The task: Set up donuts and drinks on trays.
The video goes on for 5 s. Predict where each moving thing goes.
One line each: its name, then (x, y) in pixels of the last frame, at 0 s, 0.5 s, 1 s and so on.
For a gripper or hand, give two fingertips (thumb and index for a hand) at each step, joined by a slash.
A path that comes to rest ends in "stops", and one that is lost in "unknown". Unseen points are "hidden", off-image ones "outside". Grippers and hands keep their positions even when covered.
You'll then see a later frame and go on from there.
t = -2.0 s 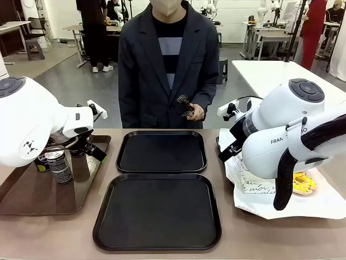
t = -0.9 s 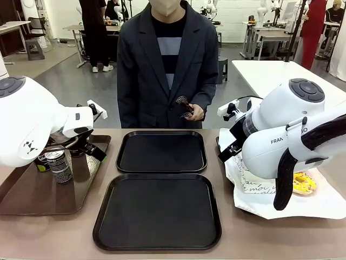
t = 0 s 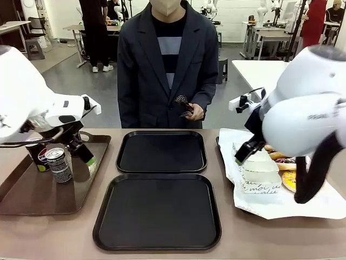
red glazed donut: (272, 145) (272, 145) (272, 145) (272, 145) (272, 145) (272, 145) (272, 145) (272, 145) (271, 145) (270, 144) (272, 129)
metal tongs: (186, 107) (185, 107) (186, 107) (187, 108) (200, 108) (215, 109) (231, 109) (257, 115) (285, 122) (292, 123) (284, 118)
hand on the left: outside outside outside outside outside outside outside outside outside (154, 126)/(149, 128) (195, 117)/(198, 122)
hand on the right: (189, 104)/(187, 117) (189, 104)/(186, 117) (189, 104)/(187, 118) (190, 104)/(188, 119) (201, 105)/(201, 119) (214, 106)/(217, 118) (228, 106)/(233, 117) (254, 111)/(261, 121) (284, 117)/(292, 126) (294, 115)/(301, 123) (286, 111)/(292, 118)
robot's left gripper: (91, 163)/(75, 149) (72, 167)/(55, 150) (78, 150)/(61, 144) (33, 105)/(33, 122) outside outside outside outside outside outside outside
robot's right gripper: (257, 150)/(238, 163) (280, 146)/(261, 162) (282, 149)/(262, 155) (323, 152)/(314, 138) outside outside stops

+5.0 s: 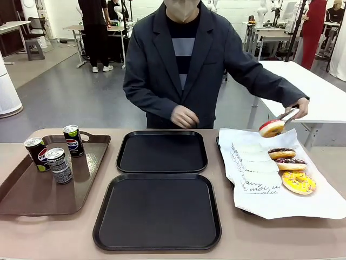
red glazed donut: (272, 129) (264, 113) (229, 100) (178, 102) (161, 116) (165, 136) (178, 179) (191, 222) stops
white paper donut holder: (249, 151) (249, 151) (196, 131) (160, 123) (161, 123) (165, 143) (177, 185) (189, 227) stops
metal tongs: (284, 118) (270, 115) (242, 106) (200, 103) (192, 106) (204, 99) (205, 100) (207, 101) (195, 100) (186, 97) (190, 100)
hand on the left: (195, 117)/(198, 122) (234, 141)/(237, 153) (183, 122)/(185, 130) (150, 112)/(149, 120) (149, 113)/(148, 122) (151, 128)/(149, 138) (158, 152)/(156, 162) (165, 176)/(162, 186) (130, 127)/(127, 131) outside outside
hand on the right: (286, 111)/(292, 118) (275, 109)/(271, 121) (250, 104)/(247, 114) (208, 103)/(208, 110) (198, 104)/(194, 112) (203, 107)/(200, 116) (201, 104)/(201, 115) (199, 100)/(201, 114) (190, 106)/(189, 116) (182, 102)/(181, 114) (190, 105)/(191, 117)
robot's left gripper: outside (11, 107)/outside (50, 131)/(19, 130) (63, 146)/(35, 145) (61, 142)/(32, 141) (66, 149)/(39, 148) (71, 156)/(44, 156) (72, 159)/(45, 158) (71, 161)/(45, 161) (67, 165)/(51, 165) (63, 164)/(54, 165)

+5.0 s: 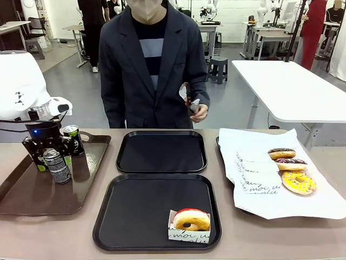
chocolate glazed donut: (282, 155) (282, 155) (282, 155) (281, 153) (279, 140) (272, 112) (251, 102) (210, 105) (168, 119) (160, 128) (170, 141)
white paper donut holder: (254, 160) (254, 160) (254, 160) (254, 160) (254, 160) (254, 160) (233, 154) (183, 144) (155, 139) (161, 138) (171, 148)
black Pepsi can with white print: (58, 166) (44, 152) (32, 147) (37, 145) (64, 135) (110, 138) (134, 155) (137, 179) (136, 189) stops
metal tongs: (190, 100) (261, 114) (307, 128) (308, 132) (299, 124) (277, 112) (258, 108) (228, 111) (196, 119) (195, 115) (213, 102)
hand on the left: outside outside outside (155, 118)/(152, 123) (188, 124)/(188, 130) (234, 145)/(237, 155) (217, 144)/(220, 154) (187, 136)/(189, 144) outside outside (158, 136)/(158, 146)
hand on the right: (190, 105)/(191, 117) (264, 109)/(271, 116) (305, 120)/(315, 131) (309, 124)/(315, 136) (301, 115)/(307, 124) (279, 107)/(281, 116) (261, 106)/(262, 116) (235, 108)/(235, 117) (204, 115)/(202, 122) (201, 114)/(197, 122) (214, 109)/(211, 117)
robot's left gripper: (63, 164)/(54, 165) (57, 150)/(39, 151) (43, 145)/(22, 145) (44, 144)/(24, 144) (76, 132)/(57, 129) (125, 137)/(108, 131) (149, 156)/(134, 149) (148, 180)/(134, 173) (148, 191)/(129, 180) (152, 183)/(129, 171) (134, 166)/(110, 153)

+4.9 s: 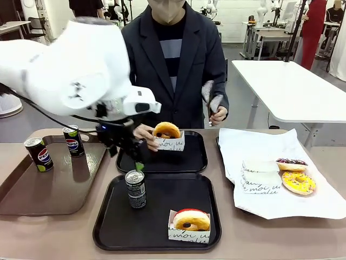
chocolate glazed donut: (167, 134) (182, 171) (188, 187) stops
white paper donut holder: (168, 141) (184, 176) (190, 192) stops
metal tongs: (212, 101) (217, 103) (217, 104) (206, 105) (194, 103) (184, 101) (186, 103) (212, 108) (266, 123) (311, 134) (318, 145)
hand on the left: (155, 129)/(155, 139) (170, 162)/(170, 175) (173, 172)/(171, 187) (150, 141)/(146, 148) outside outside outside outside outside outside outside
hand on the right: (214, 110)/(211, 118) (213, 105)/(210, 115) (210, 102)/(209, 114) (200, 105)/(199, 117) (189, 106)/(188, 117) (180, 105)/(179, 115) (184, 107)/(183, 118) (214, 108)/(215, 121) (272, 112)/(280, 123) (312, 124)/(323, 135) (317, 139)/(325, 152)
robot's left gripper: (141, 170)/(118, 157) (92, 159)/(67, 147) (76, 158)/(50, 149) (80, 159)/(53, 149) (51, 136)/(22, 134) (34, 133)/(6, 134) (34, 134)/(6, 135) (45, 132)/(19, 134) (47, 138)/(22, 140) (47, 147)/(22, 149) (39, 152)/(33, 152)

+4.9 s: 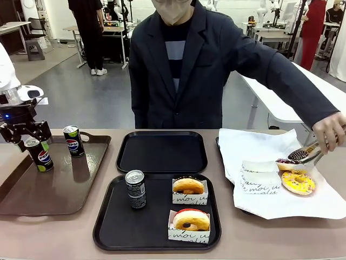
chocolate donut with colorful sprinkles: (291, 165) (292, 164) (278, 142) (264, 121) (259, 114) (253, 107) (245, 103) (222, 103) (161, 96) (151, 107) (154, 111)
white paper donut holder: (259, 171) (259, 171) (259, 171) (259, 171) (258, 168) (257, 166) (238, 149) (156, 139) (144, 122) (148, 118) (153, 118)
black and lime Pepsi can: (39, 155) (38, 155) (22, 152) (6, 149) (28, 141) (51, 132) (90, 132) (72, 153) (25, 180) stops
metal tongs: (318, 146) (317, 145) (289, 132) (261, 120) (254, 116) (248, 113) (241, 110) (225, 109) (182, 105) (178, 104) (195, 98)
hand on the left: outside outside outside (163, 122)/(163, 127) (196, 136)/(196, 143) (228, 149)/(229, 158) (224, 139)/(229, 152) (146, 126)/(144, 133) (136, 111)/(134, 120) (139, 107)/(137, 114) (143, 109)/(142, 115)
hand on the right: (317, 140)/(325, 153) (316, 138)/(324, 148) (285, 126)/(289, 136) (254, 115)/(254, 124) (247, 113)/(248, 122) (241, 110)/(241, 119) (235, 110)/(235, 119) (227, 110)/(223, 120) (189, 103)/(189, 110) (185, 97)/(182, 105) (196, 101)/(193, 109)
robot's left gripper: (38, 152)/(34, 152) (40, 151)/(33, 151) (32, 148)/(16, 148) (8, 143)/outside (11, 143)/outside (48, 126)/(31, 123) (96, 129)/(81, 125) (79, 150)/(65, 146) (29, 177)/(16, 173) stops

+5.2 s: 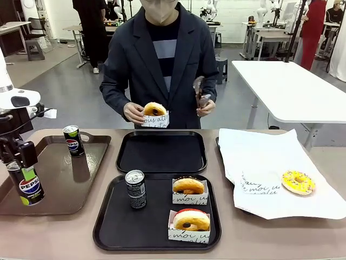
chocolate donut with colorful sprinkles: (155, 113) (181, 146) (187, 153) stops
white paper donut holder: (155, 119) (179, 150) (185, 157) stops
white paper donut holder: (261, 183) (261, 183) (261, 183) (261, 183) (261, 183) (261, 183) (261, 183) (261, 183) (255, 177) (170, 127) (146, 111)
black and lime Pepsi can: (26, 182) (38, 168) (69, 147) (89, 133) (90, 128) (116, 117) (91, 121) (67, 131) (64, 132) stops
metal tongs: (202, 95) (212, 98) (210, 98) (202, 98) (194, 96) (199, 96) (215, 97) (231, 98) (236, 100) (263, 131) (284, 153)
hand on the left: (144, 109)/(144, 116) (168, 140)/(169, 148) (163, 138)/(163, 145) (141, 124)/(140, 129) (129, 127)/(123, 130) (151, 109)/(150, 114) (207, 134)/(205, 141) (251, 172)/(247, 179) (249, 167)/(245, 174) (159, 119)/(159, 126) (135, 103)/(136, 112)
hand on the right: (201, 102)/(197, 110) (208, 97)/(207, 110) (206, 98)/(205, 111) (199, 100)/(197, 112) (190, 99)/(190, 110) (194, 97)/(194, 109) (209, 96)/(209, 109) (223, 97)/(223, 109) (227, 99)/(227, 110) (249, 122)/(257, 131) (263, 140)/(276, 147)
robot's left gripper: (29, 179)/(17, 175) (35, 172)/(23, 167) (79, 132)/(66, 127) (94, 131)/(82, 126) (95, 126)/(83, 121) (120, 111)/(108, 107) (120, 119)/(109, 115) (67, 129)/(57, 124) stops

